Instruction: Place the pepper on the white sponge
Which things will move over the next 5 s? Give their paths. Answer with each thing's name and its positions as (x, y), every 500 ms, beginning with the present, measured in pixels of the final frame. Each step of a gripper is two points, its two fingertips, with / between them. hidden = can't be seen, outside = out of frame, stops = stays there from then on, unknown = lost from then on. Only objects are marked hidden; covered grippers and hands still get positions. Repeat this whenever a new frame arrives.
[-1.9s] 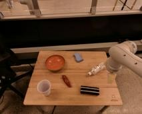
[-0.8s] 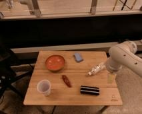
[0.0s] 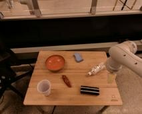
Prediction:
robot's right gripper: (110, 83)/(105, 67) (110, 83)/(105, 67) (110, 83)/(105, 67) (110, 83)/(105, 67) (110, 83)/(105, 67) (110, 83)/(105, 67) (109, 83)/(105, 67) (101, 82)/(96, 66) (99, 82)/(94, 67) (92, 83)/(87, 67) (87, 84)/(82, 68)

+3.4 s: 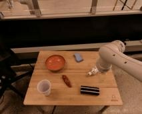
robot's right gripper: (101, 82)/(97, 66) (99, 82)/(95, 66) (92, 83)/(88, 67) (88, 84)/(83, 68) (85, 84)/(80, 69) (82, 86)/(76, 70) (80, 87)/(75, 72) (78, 89)/(74, 73) (76, 90)/(73, 75) (74, 92)/(71, 77) (73, 93)/(71, 79)

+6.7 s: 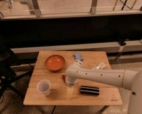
dark red pepper: (67, 81) (66, 81) (66, 81) (66, 81) (66, 81) (66, 81) (66, 81) (65, 81) (65, 81) (64, 81) (63, 79)
robot's right gripper: (69, 95)/(67, 80) (69, 95)/(67, 80) (69, 95)/(67, 80) (67, 95)/(67, 80) (64, 93)/(66, 78) (63, 89)/(66, 75) (63, 88)/(67, 75) (65, 85)/(66, 78) (65, 82)/(65, 81) (65, 81)/(65, 81) (63, 79)/(64, 78)

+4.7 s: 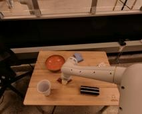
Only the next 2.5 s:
dark red pepper: (64, 81) (62, 78) (60, 75) (57, 76) (53, 77) (50, 79)
robot's right gripper: (64, 81)/(65, 80) (63, 78)/(63, 77) (60, 75)/(61, 74) (57, 74)/(57, 73) (53, 74)/(53, 73) (51, 78)/(51, 77)

